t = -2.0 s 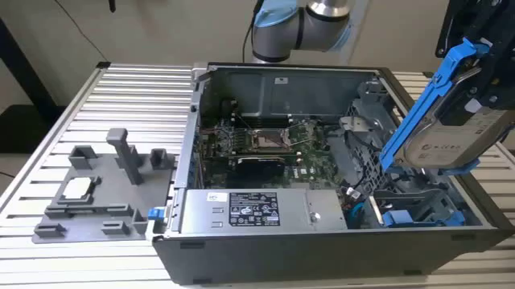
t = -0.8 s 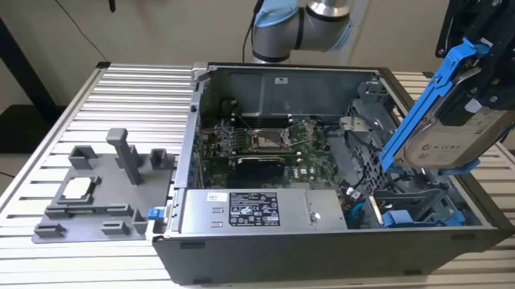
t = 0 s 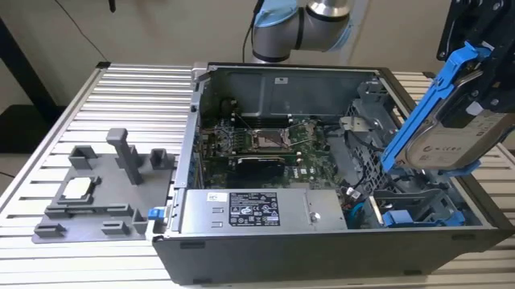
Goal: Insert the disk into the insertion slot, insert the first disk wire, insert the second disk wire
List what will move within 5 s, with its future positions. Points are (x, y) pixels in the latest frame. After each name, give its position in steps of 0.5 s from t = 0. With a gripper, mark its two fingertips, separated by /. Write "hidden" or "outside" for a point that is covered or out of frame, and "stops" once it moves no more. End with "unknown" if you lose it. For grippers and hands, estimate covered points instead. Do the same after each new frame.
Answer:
hard disk in blue caddy: (463, 117) (467, 121) (470, 125) (472, 130) (472, 135) (470, 140) (466, 145) (463, 150) (459, 155) (455, 159) (452, 163)
gripper: (438, 113)/(451, 127) (442, 116)/(455, 131) (444, 119)/(458, 135) (446, 124)/(460, 140) (446, 129)/(459, 144) (444, 133)/(457, 148) (442, 137)/(454, 153) (439, 141)/(451, 157) (436, 146)/(447, 162) (432, 152)/(443, 167) (429, 155)/(440, 171)

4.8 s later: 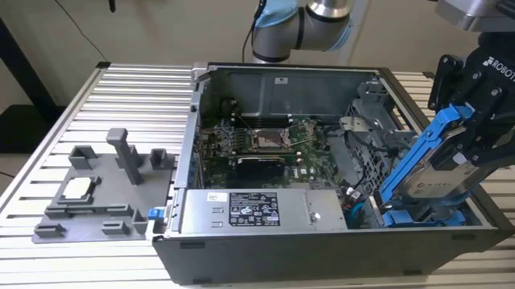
hard disk in blue caddy: (453, 162) (451, 164) (449, 166) (447, 169) (446, 170) (444, 172) (441, 174) (438, 177) (435, 180) (432, 183) (430, 185)
gripper: (430, 154)/(441, 170) (428, 157)/(439, 173) (426, 159)/(437, 174) (424, 160)/(434, 176) (422, 162)/(432, 178) (422, 164)/(432, 179) (420, 167)/(430, 182) (416, 170)/(426, 185) (412, 173)/(421, 188) (408, 176)/(417, 191) (406, 180)/(414, 195)

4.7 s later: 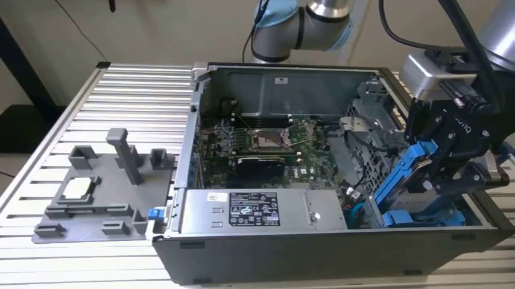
hard disk in blue caddy: (431, 184) (430, 185) (428, 187) (411, 206) (409, 210) stops
gripper: (407, 178)/(416, 192) (405, 182)/(413, 196) (404, 182)/(412, 197) (403, 181)/(412, 198) (401, 177)/(415, 201) (403, 175)/(417, 199) (404, 174)/(418, 197) (412, 173)/(426, 197) (423, 172)/(438, 195) (428, 169)/(443, 193) (427, 166)/(442, 189)

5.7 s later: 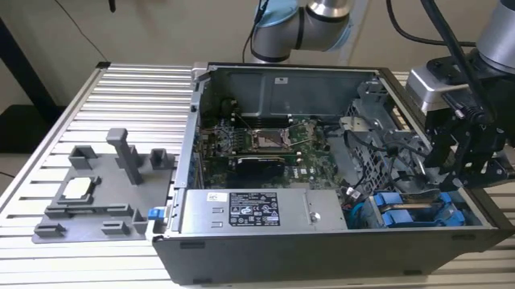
gripper: (433, 167)/(449, 189) (436, 166)/(452, 188) (436, 165)/(452, 186) (433, 163)/(449, 184) (439, 162)/(455, 183) (442, 162)/(459, 183) (444, 162)/(461, 183) (444, 162)/(461, 182) (444, 162)/(462, 182) (446, 165)/(459, 180) (450, 170)/(455, 175)

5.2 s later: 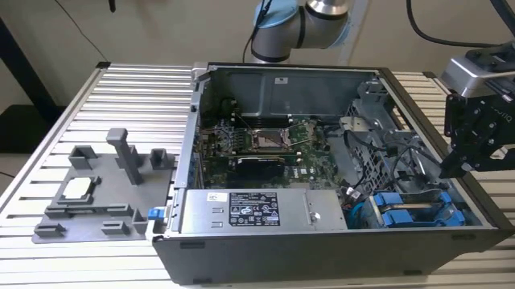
gripper: (450, 170)/(454, 175) (450, 170)/(454, 175) (450, 170)/(454, 175) (449, 170)/(453, 175) (446, 173)/(450, 178) (442, 176)/(446, 181) (438, 179)/(442, 184) (437, 180)/(441, 185) (437, 180)/(441, 185) (436, 182)/(440, 187) (433, 183)/(437, 188)

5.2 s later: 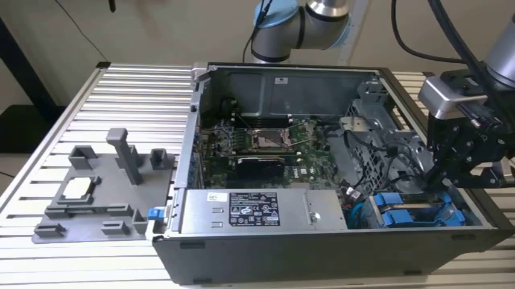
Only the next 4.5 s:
gripper: (433, 184)/(437, 189) (432, 185)/(436, 191) (432, 186)/(435, 192) (431, 187)/(435, 193) (430, 188)/(434, 194) (430, 189)/(433, 194) (429, 190)/(432, 196) stops

